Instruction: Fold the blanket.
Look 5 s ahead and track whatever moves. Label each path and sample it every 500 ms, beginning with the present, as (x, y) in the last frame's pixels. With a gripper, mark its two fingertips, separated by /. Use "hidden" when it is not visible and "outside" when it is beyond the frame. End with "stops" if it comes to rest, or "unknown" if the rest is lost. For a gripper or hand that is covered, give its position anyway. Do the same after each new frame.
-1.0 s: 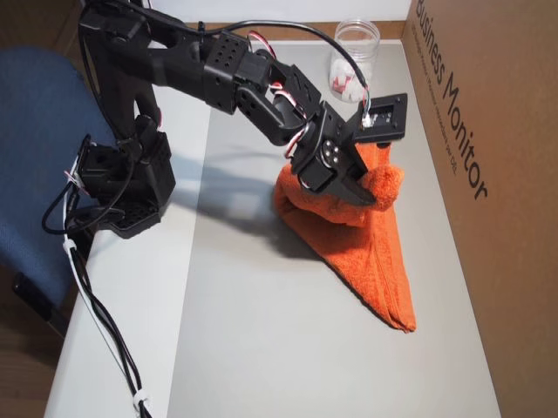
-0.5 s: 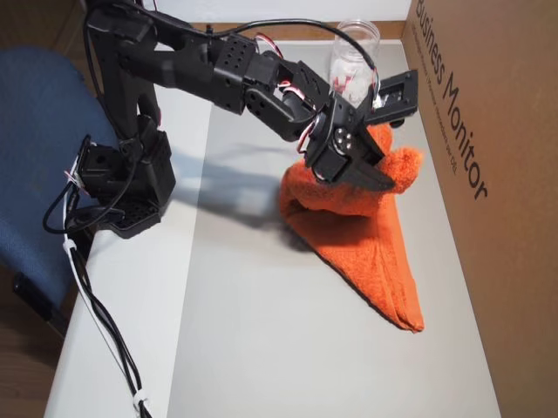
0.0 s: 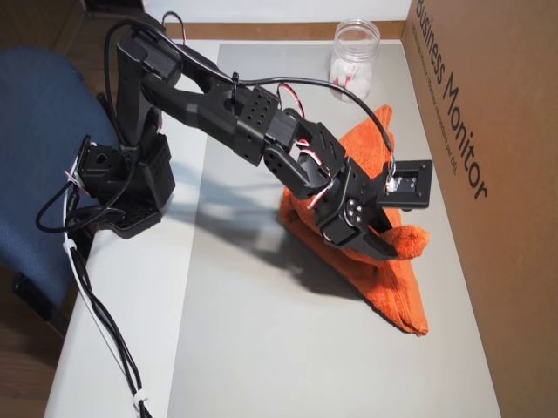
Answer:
black gripper: (398, 255)/(399, 245) (401, 280)/(405, 271) (404, 300)/(406, 292) (393, 320)/(396, 313) (382, 340)/(385, 334) (371, 360)/(375, 355) (370, 298)/(374, 293) (369, 237)/(373, 230) (369, 175)/(372, 168) (338, 139)/(341, 132) (304, 129)/(306, 122)

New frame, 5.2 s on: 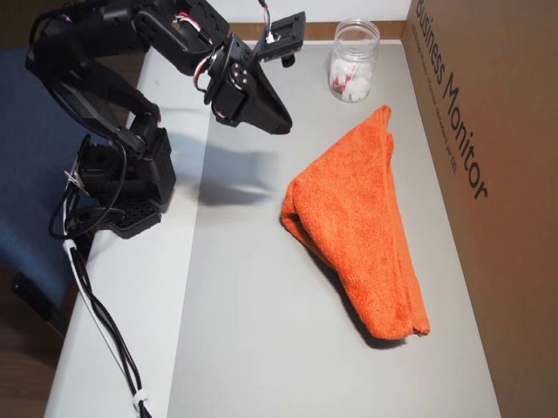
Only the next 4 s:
black gripper: (289, 132)/(292, 125) (262, 140)/(265, 134) (255, 155)/(258, 149) (248, 169)/(250, 164) (243, 183)/(245, 177) (238, 192)/(240, 187) (228, 198)/(230, 193) (224, 201)/(227, 195) (224, 201)/(227, 195)

